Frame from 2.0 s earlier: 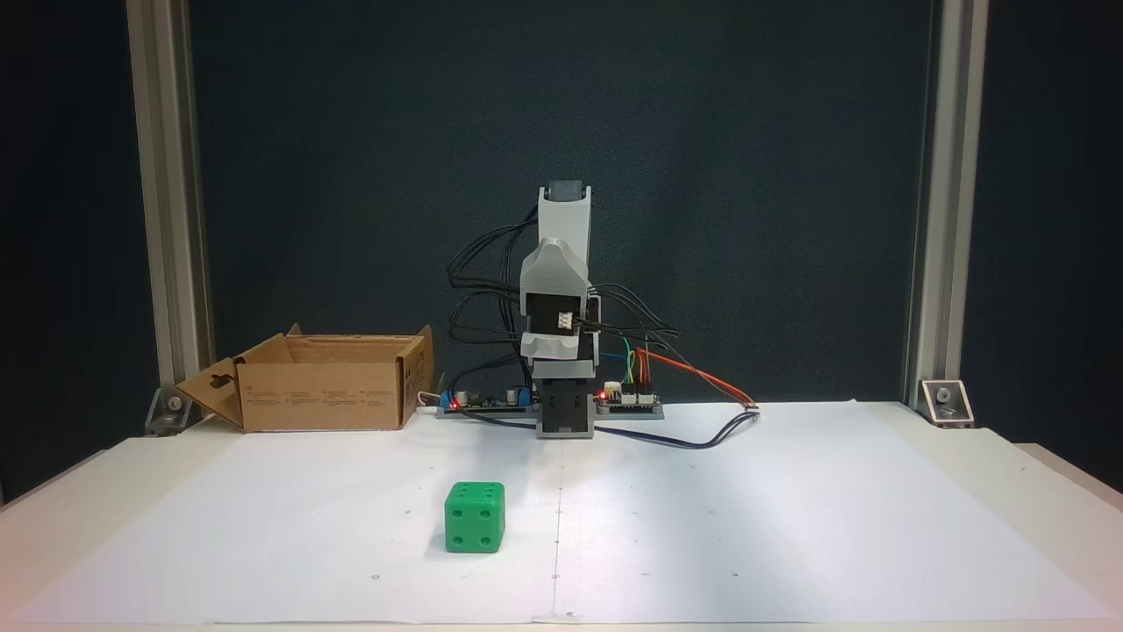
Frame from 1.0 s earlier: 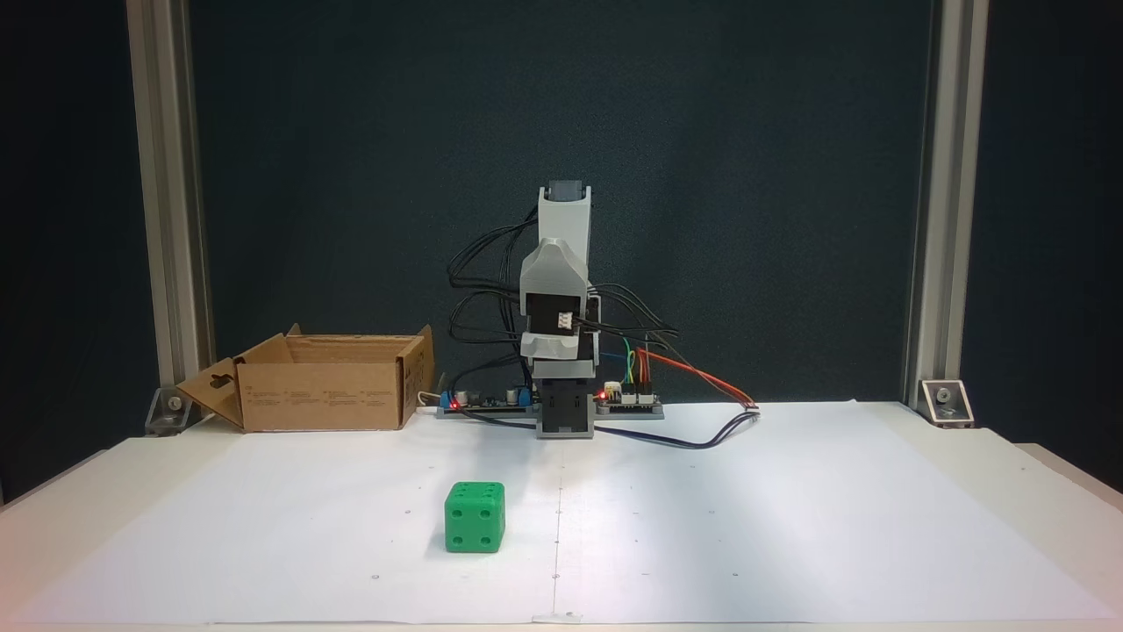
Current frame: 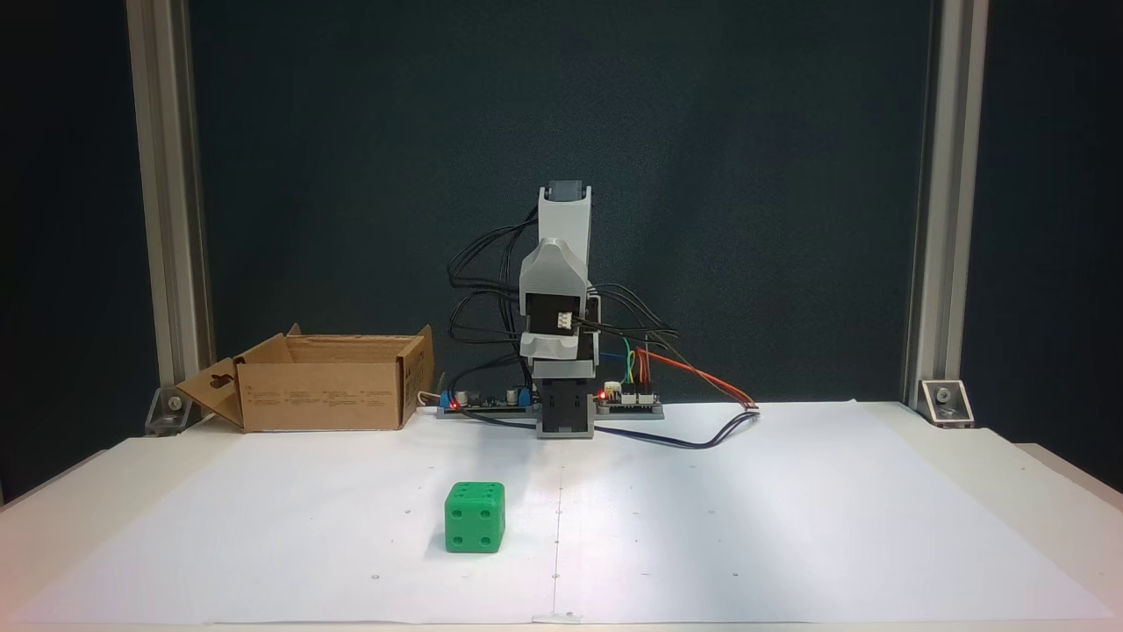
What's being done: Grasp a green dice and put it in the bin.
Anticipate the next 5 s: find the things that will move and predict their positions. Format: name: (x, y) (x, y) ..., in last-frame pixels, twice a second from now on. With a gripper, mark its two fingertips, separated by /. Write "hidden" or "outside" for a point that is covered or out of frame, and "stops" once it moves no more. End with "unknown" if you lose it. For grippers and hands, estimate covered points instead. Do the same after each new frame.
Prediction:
robot gripper: (551, 242)/(549, 344) (541, 210)/(539, 318) (532, 178)/(529, 291) (525, 177)/(527, 271) (519, 289)/(529, 321) (491, 363)/(511, 364) (464, 407)/(492, 396) (452, 434)/(484, 414) (450, 457)/(482, 434) (453, 485)/(484, 462) (457, 512)/(485, 489)

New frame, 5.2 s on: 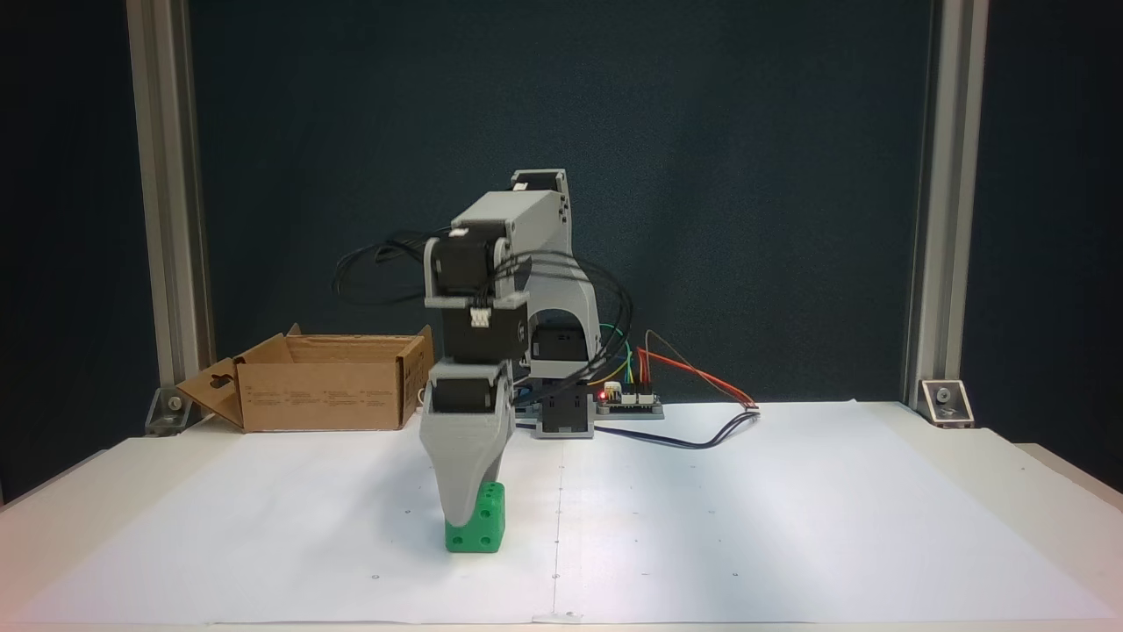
green dice: (474, 518) (474, 518) (474, 518) (475, 517) (482, 469) (464, 290) (351, 283) (328, 332) hidden hidden hidden
robot gripper: (458, 523)/(486, 500) (459, 533)/(486, 508) (459, 543)/(486, 515) (462, 549)/(486, 521) (472, 496)/(488, 477) (452, 304)/(474, 303) (318, 290)/(374, 298) (301, 342)/(358, 343) (297, 347)/(367, 350) (274, 237)/(347, 279) (445, 205)/(473, 280)

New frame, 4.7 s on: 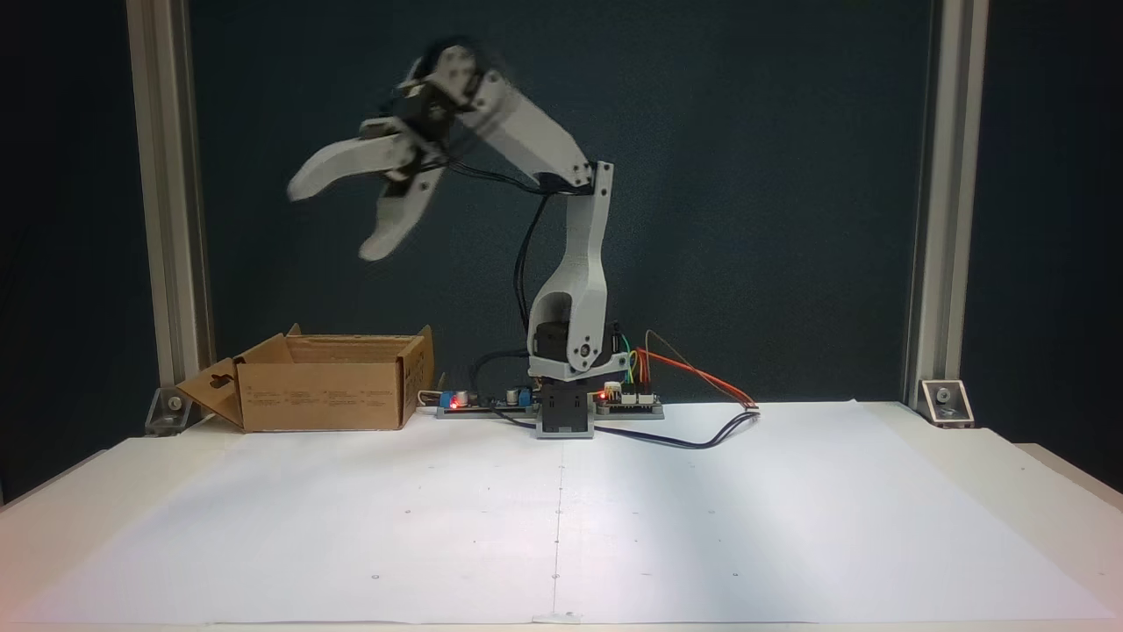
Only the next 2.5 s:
robot gripper: (291, 195)/(365, 256) (547, 212)/(546, 295) (549, 214)/(547, 325) (549, 254)/(547, 369) (551, 253)/(548, 368) (553, 216)/(549, 327)

